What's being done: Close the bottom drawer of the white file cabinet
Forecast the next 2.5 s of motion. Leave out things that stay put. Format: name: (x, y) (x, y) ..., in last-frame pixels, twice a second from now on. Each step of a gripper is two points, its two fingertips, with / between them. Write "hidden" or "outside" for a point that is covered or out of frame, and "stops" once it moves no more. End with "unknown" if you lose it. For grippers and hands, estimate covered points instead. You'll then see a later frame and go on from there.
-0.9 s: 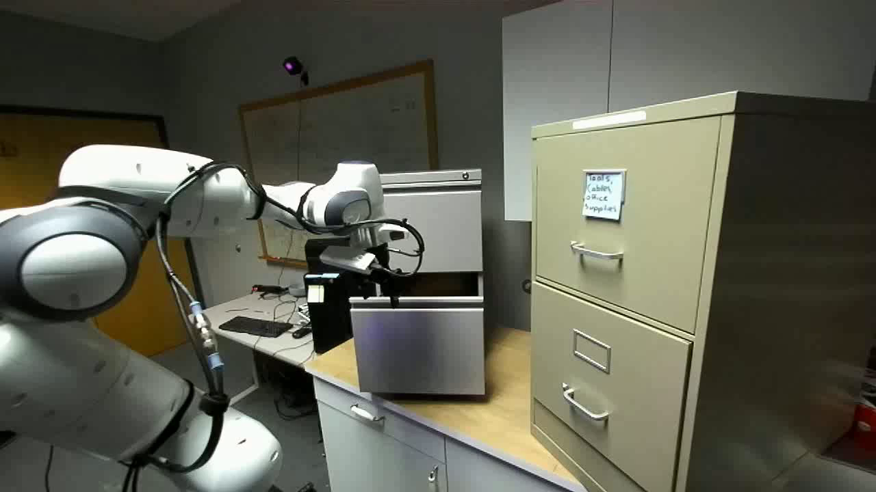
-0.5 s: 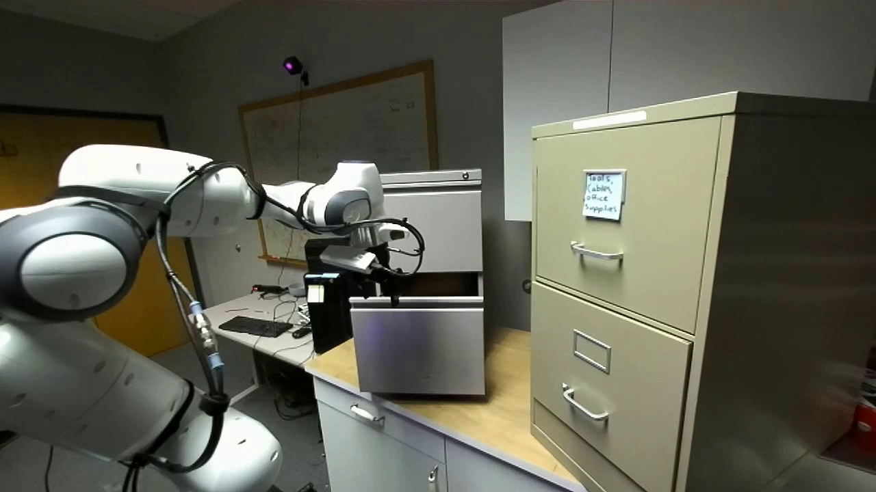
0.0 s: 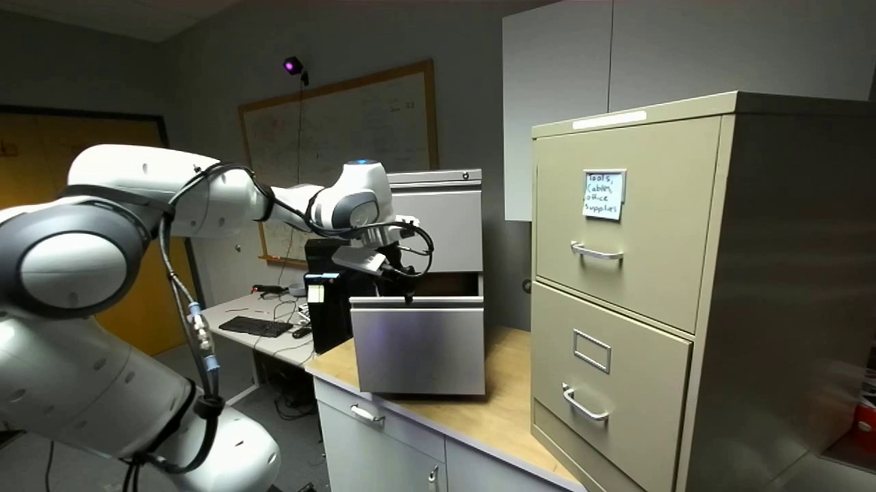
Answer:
white file cabinet drawer: (419, 343) (419, 343) (419, 343) (420, 338) (423, 331) (426, 324)
gripper: (409, 302)/(384, 294) (436, 309)/(423, 302) (448, 317)/(448, 317) (451, 312)/(451, 312) (452, 302)/(452, 302) (452, 289)/(452, 288)

